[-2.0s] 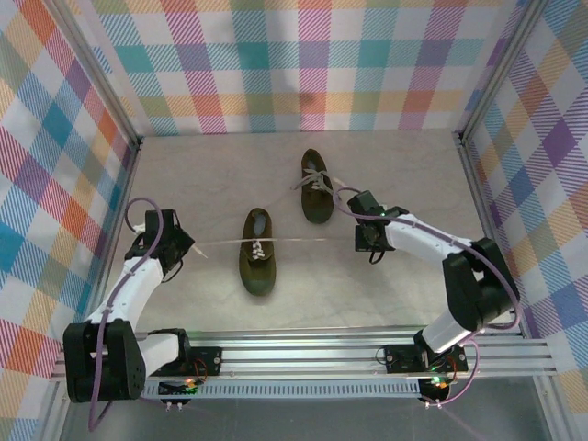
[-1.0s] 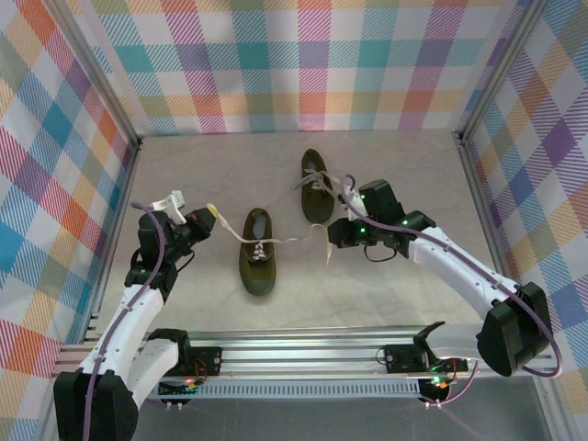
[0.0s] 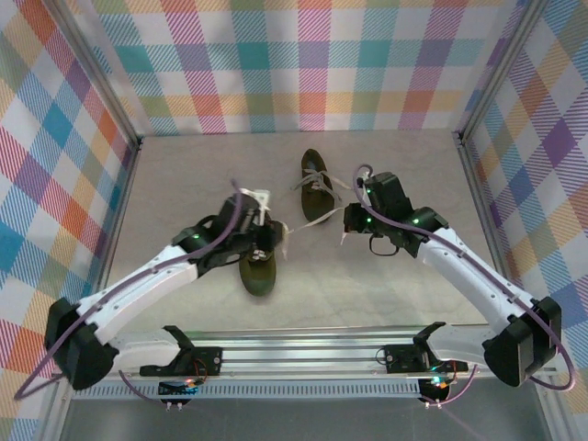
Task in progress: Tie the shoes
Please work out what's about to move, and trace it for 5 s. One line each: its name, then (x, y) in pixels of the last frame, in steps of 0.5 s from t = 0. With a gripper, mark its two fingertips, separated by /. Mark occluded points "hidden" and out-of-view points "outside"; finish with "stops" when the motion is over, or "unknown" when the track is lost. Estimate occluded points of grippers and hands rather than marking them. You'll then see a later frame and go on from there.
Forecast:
white shoelace: (289, 234) (291, 245) (292, 249) (292, 249) (291, 249) (291, 249) (289, 246) (285, 242) (281, 240) (275, 247) (267, 250)
robot's left gripper: (272, 225)/(281, 226) (252, 227)/(280, 231) (237, 230)/(265, 240) (239, 221)/(251, 240) (248, 242)/(252, 260) (251, 246)/(253, 255) (252, 241)/(252, 241) (261, 235)/(262, 235) (267, 234)/(268, 234) stops
robot's right gripper: (350, 211)/(350, 211) (360, 215)/(360, 215) (355, 219)/(355, 219) (351, 218)/(352, 218) (350, 219)/(350, 219) (350, 220)/(350, 220) (350, 221)/(350, 221) (340, 218)/(340, 218) (324, 215)/(324, 215) (300, 237)/(300, 237) (247, 270)/(247, 270)

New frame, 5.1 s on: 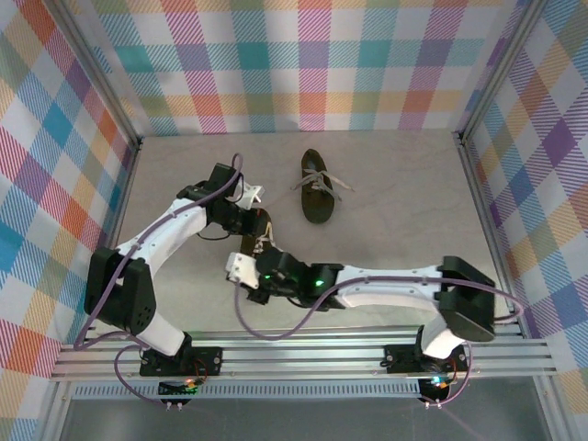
robot's left gripper: (266, 229)/(266, 229) (261, 227)/(262, 227) (261, 228)/(262, 228) (257, 233)/(258, 233) (263, 242)/(263, 242) (254, 259)/(254, 259) (248, 258)/(248, 258) (249, 262)/(249, 263) stops
robot's right gripper: (236, 270)/(236, 270) (206, 261)/(206, 261) (212, 254)/(216, 243) (256, 255)/(267, 243) (328, 193)/(342, 193) (274, 177)/(284, 175) (222, 220)/(229, 212) (220, 247)/(223, 237) (223, 250)/(226, 239) (224, 263)/(225, 255) (223, 255)/(223, 255)

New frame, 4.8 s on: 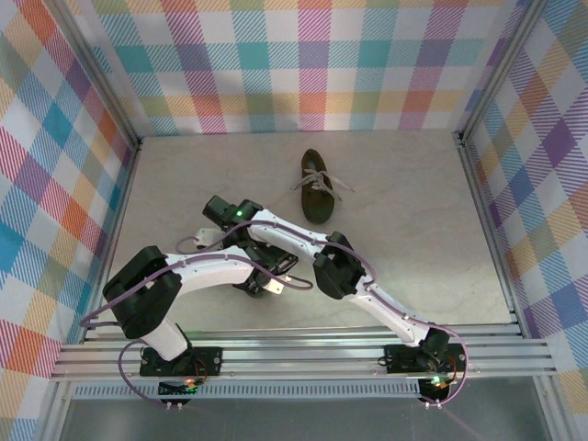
olive green shoe: (258, 252) (257, 254) (257, 254) (257, 255) (258, 263) (258, 266) (259, 267) (260, 268) (264, 267) (273, 266) (293, 264)
white shoelace: hidden hidden (263, 244) (269, 244) (278, 253) (280, 259) (280, 259) (281, 259) (282, 255) (289, 248) (311, 247)
robot's left gripper: (247, 266)/(247, 266) (250, 262)/(250, 262) (252, 262)/(252, 262) (263, 261)/(263, 261) (265, 260)/(265, 260) (265, 252)/(265, 252) (272, 247)/(272, 247) (269, 246)/(269, 246) (265, 245)/(265, 245) (282, 233)/(282, 233) (307, 229)/(308, 229)
robot's right gripper: (225, 256)/(225, 256) (220, 241)/(220, 241) (237, 222)/(237, 222) (286, 209)/(286, 209) (309, 224)/(309, 224) (314, 227)/(330, 219) (317, 227)/(331, 224) (312, 238)/(324, 237) (326, 231)/(326, 231) (344, 197)/(344, 197) (369, 194)/(370, 194)

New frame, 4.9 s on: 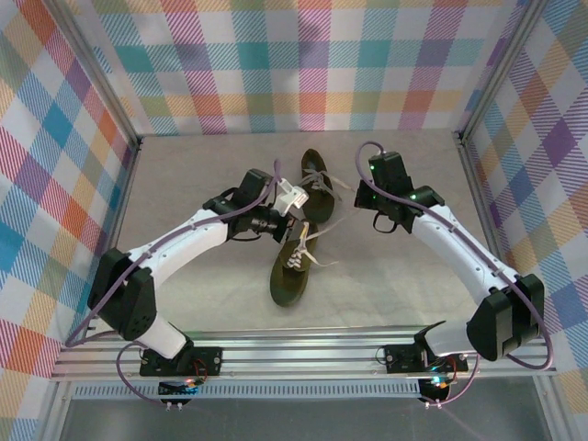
white shoelace: (311, 246) (311, 249) (301, 251) (290, 256) (289, 260) (292, 260) (293, 260) stops
robot's left gripper: (305, 228)/(305, 228) (298, 240)/(299, 240) (294, 235)/(294, 235) (293, 234)/(293, 234) (293, 234)/(294, 234) (295, 241)/(295, 241) stops
robot's right gripper: (369, 189)/(369, 189) (349, 211)/(349, 211) (305, 244)/(305, 244) (255, 269)/(255, 269) (235, 276)/(241, 266) (295, 240)/(308, 235) (338, 258)/(350, 256) (331, 259)/(344, 254) (329, 267)/(341, 262) (337, 270)/(337, 270) (355, 277)/(355, 277)

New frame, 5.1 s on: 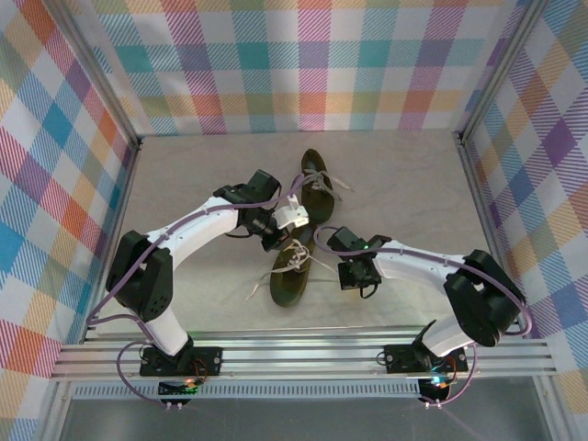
robot's right gripper: (355, 277)/(355, 277) (328, 252)/(335, 252) (307, 248)/(313, 252) (301, 245)/(308, 249) (300, 244)/(306, 248) (305, 247)/(306, 247) (313, 249)/(313, 249) (315, 253)/(315, 253) (320, 246)/(327, 247) (312, 251)/(320, 252) (308, 256)/(314, 257)

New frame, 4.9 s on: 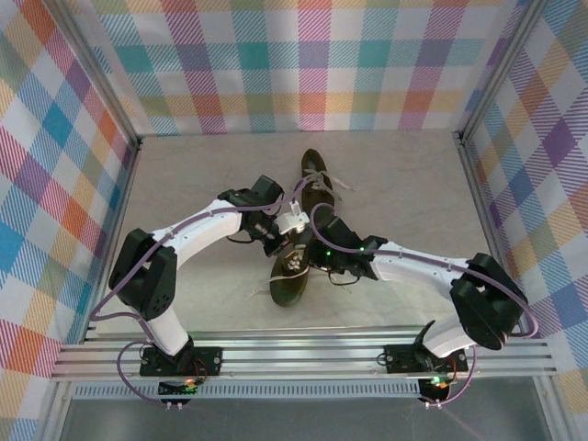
robot's right gripper: (307, 253)/(315, 255) (312, 254)/(312, 254) (317, 258)/(317, 258) (320, 254)/(327, 253) (315, 253)/(316, 253) (310, 256)/(311, 256) (309, 255)/(312, 255) (304, 254)/(308, 255) (302, 253)/(303, 253) (305, 248)/(305, 248) (310, 249)/(314, 249)

